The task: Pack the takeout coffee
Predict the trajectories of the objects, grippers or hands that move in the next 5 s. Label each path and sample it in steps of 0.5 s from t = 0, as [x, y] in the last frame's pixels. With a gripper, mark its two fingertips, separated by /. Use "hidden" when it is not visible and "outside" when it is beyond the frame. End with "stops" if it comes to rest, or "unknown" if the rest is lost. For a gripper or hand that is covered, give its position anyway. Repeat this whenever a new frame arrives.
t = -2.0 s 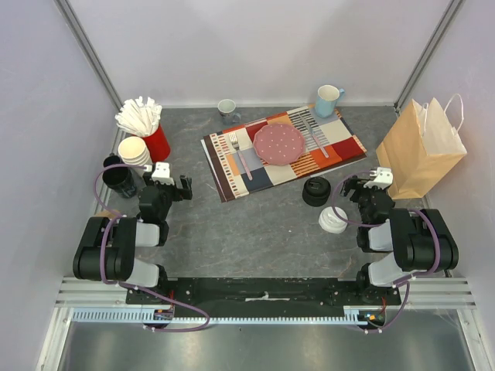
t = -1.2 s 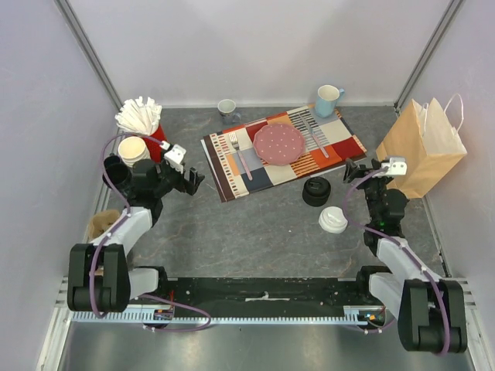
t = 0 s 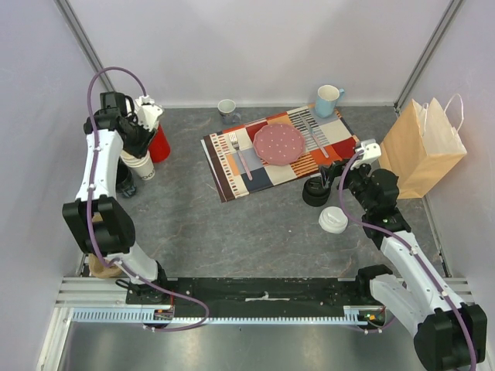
white paper cup: [135, 154] [135, 154] [135, 154] [135, 154] [126, 142] [183, 149] [230, 179] [254, 214] stops
robot's left gripper: [137, 149]/[145, 154] [136, 149]/[144, 154] [140, 153]/[143, 155] [139, 154]/[139, 154] [129, 139]/[129, 139] [150, 119]/[150, 119] [241, 197]/[241, 197] [255, 221]/[255, 221] [254, 203]/[256, 230] [150, 162]/[172, 175] [111, 178]/[132, 183]

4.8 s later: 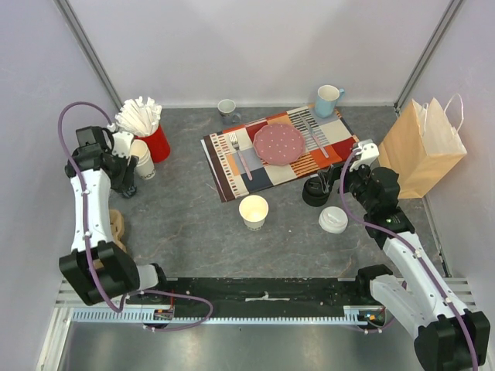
robot's left gripper: [107, 181]/[128, 185] [119, 171]/[131, 175] [121, 169]/[129, 171] [126, 172]/[126, 172] [125, 172]/[125, 172] [121, 168]/[121, 168] [123, 172]/[123, 172] [122, 171]/[123, 172] [125, 176]/[126, 177] [124, 171]/[125, 172] [123, 171]/[125, 171]

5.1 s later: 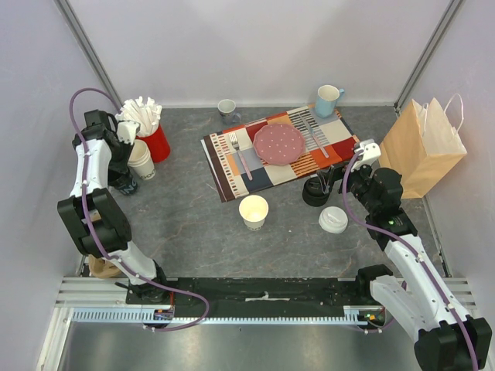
black cup lettered TAS: [120, 177] [120, 177] [122, 177] [129, 182] [131, 186] [127, 189] [124, 190] hidden [144, 197] [156, 214] [188, 272]
black cup lettered NG: [124, 181] [123, 181] [130, 183] [148, 189] [158, 194] [158, 196] [158, 197] [158, 197] [158, 197] [158, 197] hidden
robot's left gripper: [123, 171]/[125, 171] [123, 172]/[124, 172] [123, 172]/[123, 172] [124, 171]/[124, 171] [130, 176]/[130, 176] [119, 175]/[119, 175] [120, 178]/[120, 178] [125, 175]/[125, 175] [134, 177]/[134, 177] [153, 178]/[153, 178] [169, 199]/[175, 208]
robot's right gripper: [318, 171]/[342, 163] [318, 171]/[342, 163] [318, 171]/[342, 163] [318, 171]/[342, 163] [318, 171]/[342, 163] [317, 172]/[341, 163] [317, 171]/[341, 162] [316, 171]/[340, 162] [312, 170]/[334, 161] [289, 153]/[306, 144] [275, 158]/[291, 147]

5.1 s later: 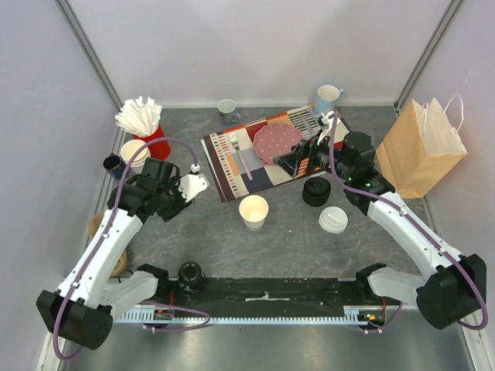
black cup lettered TAS: [191, 278] [195, 281] [195, 281] [195, 281] [197, 276] [202, 228] [233, 163] [225, 156] [218, 155] [204, 156] [201, 201]
robot's left gripper: [172, 202]/[178, 211] [184, 205]/[192, 218] [146, 197]/[161, 205] [145, 199]/[160, 207] [147, 200]/[161, 207] [147, 184]/[161, 190] [170, 143]/[181, 150] [197, 155]/[200, 165] [204, 165]/[204, 166] [198, 158]/[198, 158] [197, 213]/[197, 213]
robot's right gripper: [275, 159]/[291, 148] [240, 219]/[247, 193] [205, 276]/[196, 248] [197, 291]/[186, 265] [198, 288]/[189, 268] [202, 263]/[197, 242] [232, 172]/[246, 151] [228, 168]/[241, 144] [217, 171]/[227, 147] [241, 174]/[261, 146] [266, 176]/[290, 151]

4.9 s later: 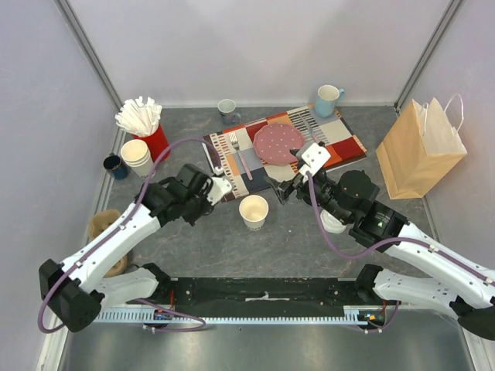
black cup lettered TAS: [200, 199] [211, 219] stops
black cup lettered NG: [158, 197] [158, 197] [158, 197] hidden hidden [158, 197] [158, 198] [156, 194] [145, 197] [133, 201] [133, 199]
robot's left gripper: [198, 212]/[198, 212] [209, 228]/[209, 228] [210, 223]/[212, 236] [180, 183]/[194, 197] [130, 184]/[149, 187] [131, 183]/[147, 183] [143, 190]/[156, 190] [162, 187]/[162, 187] [153, 190]/[153, 190] [143, 201]/[143, 201] [144, 196]/[145, 196]
robot's right gripper: [266, 175]/[289, 151] [270, 179]/[293, 154] [271, 181]/[294, 157] [269, 185]/[291, 160] [270, 189]/[289, 167] [267, 191]/[285, 168] [265, 189]/[282, 165] [266, 179]/[284, 155] [273, 184]/[291, 160] [274, 186]/[294, 162] [273, 187]/[291, 164]

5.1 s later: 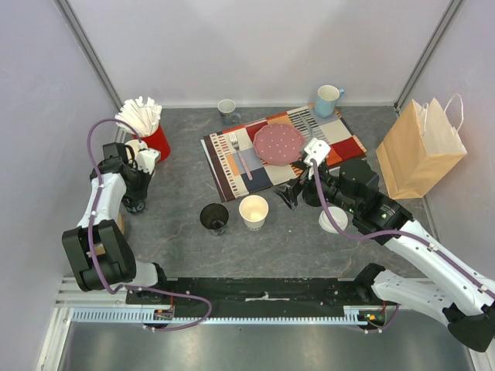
black cup lid: [317, 187] hidden [317, 187] [317, 187] [317, 187] [317, 187] [317, 185] [291, 178] [257, 188] [251, 203] [254, 206]
robot's left gripper: [145, 196]/[145, 196] [140, 193]/[150, 197] [134, 180]/[148, 186] [155, 172]/[168, 179] [167, 174]/[179, 183] [167, 176]/[179, 184] [167, 176]/[179, 184] [170, 177]/[182, 185] [173, 183]/[185, 191] [175, 187]/[186, 194] [175, 188]/[186, 195]
robot's right gripper: [273, 187]/[291, 164] [274, 184]/[294, 165] [301, 162]/[328, 157] [301, 181]/[315, 178] [303, 184]/[313, 181] [308, 185]/[310, 184] [310, 182]/[310, 182] [287, 166]/[287, 166] [247, 196]/[247, 196] [248, 209]/[248, 209] [249, 210]/[249, 210]

